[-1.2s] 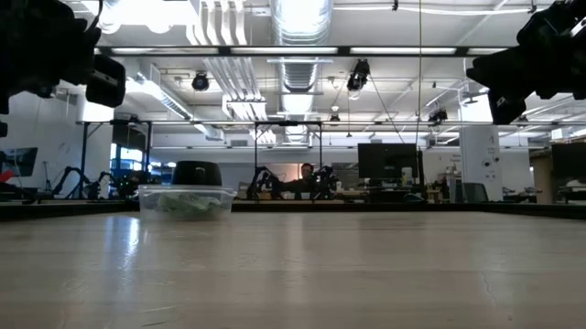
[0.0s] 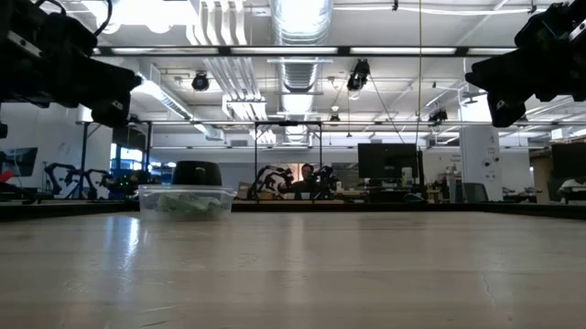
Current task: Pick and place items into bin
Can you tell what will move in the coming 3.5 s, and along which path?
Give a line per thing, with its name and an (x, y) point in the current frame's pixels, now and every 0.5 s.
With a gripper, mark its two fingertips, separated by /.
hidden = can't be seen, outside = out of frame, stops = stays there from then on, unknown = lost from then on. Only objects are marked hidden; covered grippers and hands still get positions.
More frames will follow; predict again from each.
robot's left gripper: (137, 95)/(133, 92) (138, 106)/(134, 103) (138, 111)/(135, 108) stops

